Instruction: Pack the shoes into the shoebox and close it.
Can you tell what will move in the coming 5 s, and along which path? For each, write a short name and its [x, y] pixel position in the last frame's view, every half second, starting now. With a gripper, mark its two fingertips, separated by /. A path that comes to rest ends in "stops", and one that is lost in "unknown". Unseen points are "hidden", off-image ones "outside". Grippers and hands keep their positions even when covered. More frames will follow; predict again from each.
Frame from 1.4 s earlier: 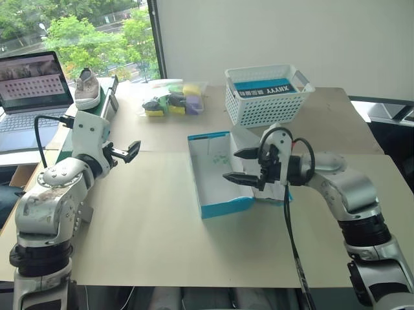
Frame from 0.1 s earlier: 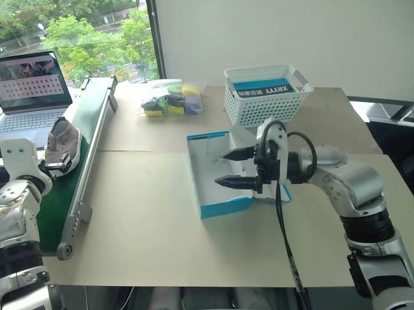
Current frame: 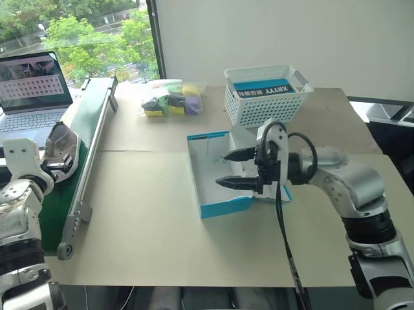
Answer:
grey sneaker: [61, 152] [109, 133] [157, 114] [213, 98] [237, 100] [244, 107] [226, 152] [229, 165] [222, 170] stops
left gripper: [69, 156]/[43, 154] [112, 135]/[94, 132] [155, 115]/[146, 110] [209, 101]/[204, 98] [234, 102]/[228, 99] [193, 116]/[178, 108] [191, 149]/[177, 134] [190, 150]/[176, 135] [190, 149]/[175, 134] [158, 138]/[134, 127] [103, 129]/[72, 126]
right gripper: [215, 181]/[224, 158] [226, 147]/[229, 131] [236, 113]/[235, 104] [236, 100]/[234, 95] [239, 99]/[237, 93] [247, 102]/[246, 97] [226, 145]/[228, 141] [227, 158]/[229, 154] [216, 157]/[220, 139] [211, 140]/[223, 117] [201, 137]/[217, 114]

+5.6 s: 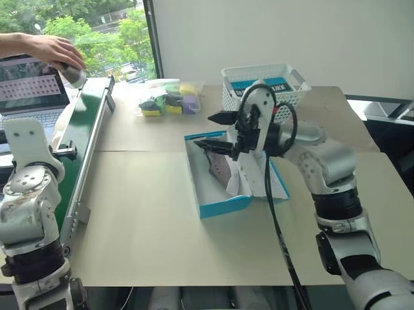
grey sneaker: [71, 70] [85, 94] [78, 112] [70, 134] [72, 133] [135, 101] [213, 93] [222, 103] [222, 133] [213, 169] [208, 177]
left gripper: [72, 141]/[40, 142] [89, 139]/[57, 138] [79, 145]/[47, 143] [75, 153]/[45, 151] [87, 145]/[63, 141] [143, 122]/[127, 117] [204, 123]/[189, 116] [188, 140]/[168, 128] [162, 161]/[138, 146] [170, 153]/[145, 139] [176, 152]/[152, 138]
right gripper: [193, 142]/[208, 118] [184, 154]/[200, 136] [180, 154]/[197, 136] [181, 168]/[194, 145] [181, 163]/[195, 141] [193, 134]/[201, 119] [215, 106]/[214, 99] [224, 107]/[225, 101] [224, 130]/[226, 126] [212, 164]/[214, 160] [201, 168]/[206, 161]

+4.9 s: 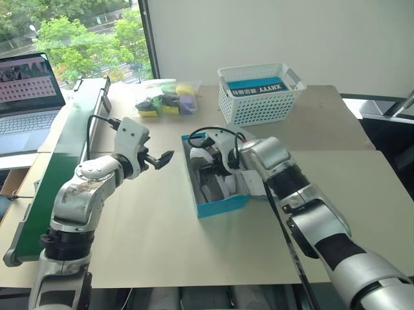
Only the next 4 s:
blue shoebox with hinged lid: [234, 172] [234, 172] [234, 172] [234, 172] [237, 169] [240, 166] [241, 158] [225, 167] [213, 175]
left gripper: [174, 151]/[149, 138] [186, 157]/[164, 139] [195, 161]/[177, 141] [199, 160]/[184, 139] [199, 163]/[187, 139] [199, 166]/[189, 139] [198, 170]/[191, 140] stops
right gripper: [200, 171]/[202, 166] [206, 153]/[220, 142] [229, 165]/[245, 154] [255, 198]/[266, 189] [263, 197]/[271, 190] [267, 188]/[273, 183] [278, 170]/[283, 167] [244, 175]/[251, 167] [224, 197]/[216, 181]

